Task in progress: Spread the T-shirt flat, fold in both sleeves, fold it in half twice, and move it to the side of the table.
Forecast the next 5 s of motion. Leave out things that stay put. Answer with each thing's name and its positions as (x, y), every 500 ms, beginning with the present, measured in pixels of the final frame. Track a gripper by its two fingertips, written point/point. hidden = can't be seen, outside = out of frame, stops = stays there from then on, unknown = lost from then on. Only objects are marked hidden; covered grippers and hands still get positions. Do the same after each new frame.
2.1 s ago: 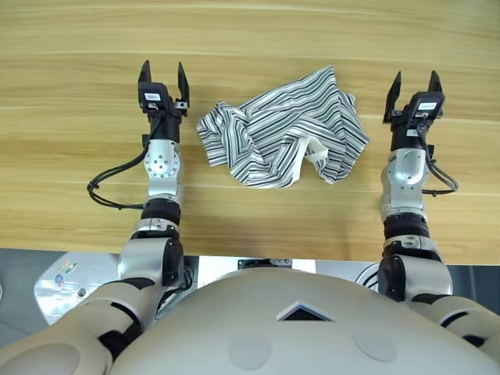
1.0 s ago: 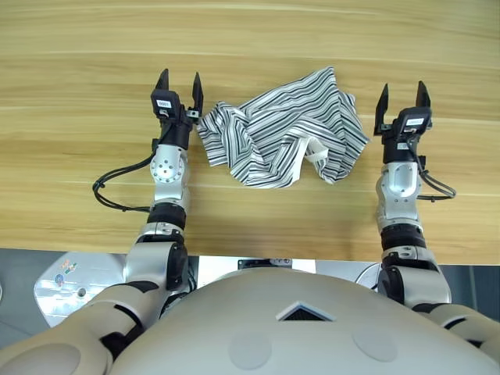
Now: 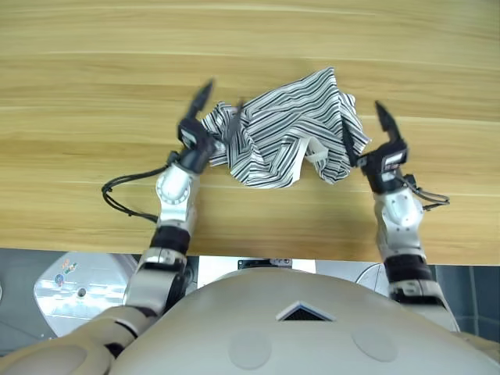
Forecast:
black and white striped T-shirt: (284, 131) (284, 131) (284, 131) (284, 130) (283, 127) (279, 121) (281, 113) (281, 107) stops
left gripper: (212, 80)/(241, 100) (253, 144)/(269, 172) (264, 158)/(276, 187) (266, 159)/(279, 188) (280, 172)/(292, 199) (283, 174)/(298, 196) (265, 156)/(288, 171) (262, 145)/(284, 159) (271, 141)/(287, 151) (281, 144)/(298, 156) (288, 145)/(306, 160)
right gripper: (342, 117)/(377, 101) (315, 179)/(336, 157) (319, 183)/(332, 167) (331, 173)/(338, 165) (341, 150)/(346, 147) (328, 77)/(334, 71) (322, 26)/(329, 21) (315, 4)/(323, 4) (313, 3)/(321, 0) (310, 6)/(318, 0) (307, 7)/(315, 1)

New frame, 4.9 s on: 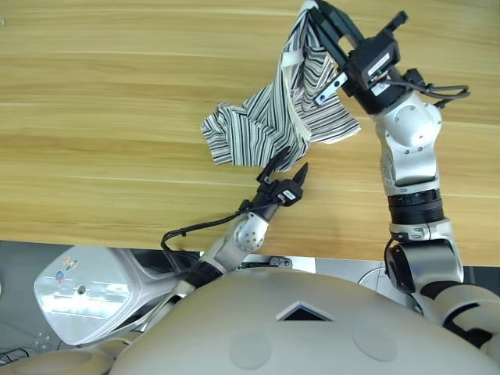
black and white striped T-shirt: (282, 105) (281, 100) (281, 94) (280, 93) (281, 99) (275, 143) (269, 95) hidden (274, 129) stops
left gripper: (289, 147)/(307, 162) (284, 138)/(301, 152) (278, 130)/(294, 142) (280, 128)/(289, 136) (241, 106)/(245, 111) (201, 157)/(205, 162) (161, 21)/(164, 26) outside (198, 191)/(200, 195) (179, 206)/(193, 220) (126, 140)/(145, 150)
right gripper: (308, 8)/(316, 1) (305, 5)/(313, 0) (302, 1)/(311, 0) (299, 0)/(309, 0) (341, 26)/(349, 22) (346, 142)/(350, 137) (362, 22)/(366, 16) outside (337, 198)/(340, 192) (370, 198)/(384, 180) (380, 130)/(400, 116)

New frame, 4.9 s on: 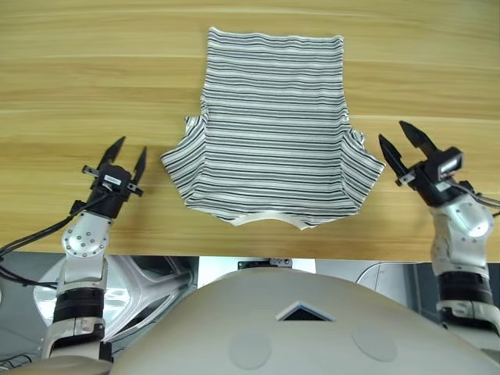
left gripper: (125, 136)/(145, 146) (134, 161)/(144, 175) (151, 153)/(158, 167) (167, 144)/(171, 159) (172, 142)/(176, 153) (168, 143)/(170, 148) (209, 150)/(210, 154) (226, 152)/(229, 160) (224, 145)/(230, 154) (220, 136)/(229, 146) (216, 128)/(229, 138)
right gripper: (380, 134)/(400, 120) (380, 105)/(402, 92) (382, 108)/(404, 95) (384, 110)/(406, 97) (385, 110)/(407, 98) (386, 113)/(408, 102) (378, 121)/(400, 110) (376, 123)/(397, 111) (379, 135)/(398, 123) (383, 149)/(399, 137) (386, 164)/(400, 150)

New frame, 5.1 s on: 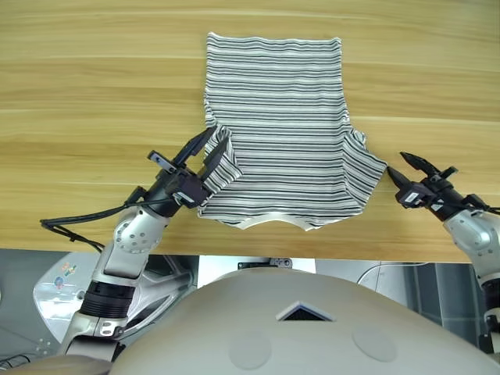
left gripper: (216, 127)/(229, 137) (221, 128)/(232, 139) (223, 129)/(234, 140) (225, 132)/(235, 143) (230, 139)/(240, 149) (235, 144)/(245, 154) (225, 144)/(235, 155) (164, 166)/(170, 176) (197, 208)/(198, 218) (198, 189)/(202, 201) (211, 191)/(213, 202)
right gripper: (387, 166)/(400, 152) (378, 169)/(386, 155) (380, 160)/(381, 157) (374, 152)/(376, 148) (343, 156)/(344, 152) (315, 172)/(315, 168) (322, 158)/(329, 148) (356, 181)/(362, 173) (342, 222)/(345, 209) (345, 208)/(350, 192) (334, 216)/(336, 197)

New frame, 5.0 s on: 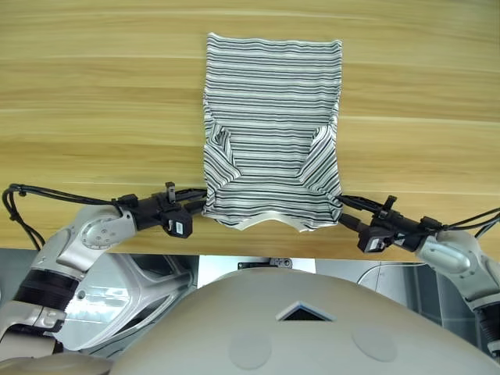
black and white striped T-shirt: (272, 132) (271, 132) (271, 132) (269, 134) (266, 137) (265, 138) (265, 138) (265, 141) (264, 148) (264, 154) (266, 132)
left gripper: (211, 191)/(213, 202) (183, 169)/(191, 191) (207, 159)/(218, 184) (198, 166)/(208, 191) (181, 178)/(189, 202) (178, 185)/(183, 209) (194, 187)/(197, 213) (207, 194)/(208, 218) (216, 210)/(216, 226) (225, 226)/(224, 234) (215, 166)/(214, 175)
right gripper: (334, 216)/(336, 197) (335, 215)/(336, 196) (334, 212)/(334, 192) (334, 208)/(335, 189) (334, 204)/(338, 187) (332, 206)/(336, 189) (328, 216)/(330, 198) (326, 222)/(326, 206) (328, 223)/(328, 212) (330, 223)/(330, 217) (343, 154)/(343, 147)

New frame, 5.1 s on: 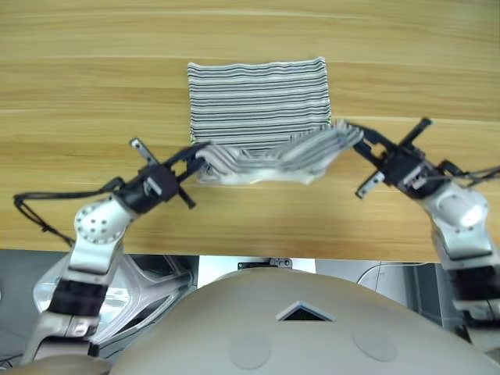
black and white striped T-shirt: (266, 123) (259, 106) (259, 102) (257, 102) (258, 103) (267, 108) (280, 114) (277, 127) (276, 157) (286, 183) (286, 183)
left gripper: (210, 144)/(209, 154) (197, 73)/(201, 77) (181, 51)/(195, 57) (114, 30)/(135, 30) (101, 34)/(123, 32) (131, 45)/(151, 47) (204, 68)/(218, 78) (232, 107)/(243, 116) (235, 143)/(247, 154) (266, 161)/(280, 177) (251, 116)/(268, 134)
right gripper: (347, 131)/(348, 123) (325, 79)/(329, 72) (322, 53)/(342, 41) (298, 49)/(326, 32) (287, 67)/(313, 54) (335, 64)/(365, 61) (349, 40)/(387, 35) (324, 45)/(363, 35) (344, 102)/(379, 90) (398, 207)/(426, 188) (325, 216)/(338, 190)

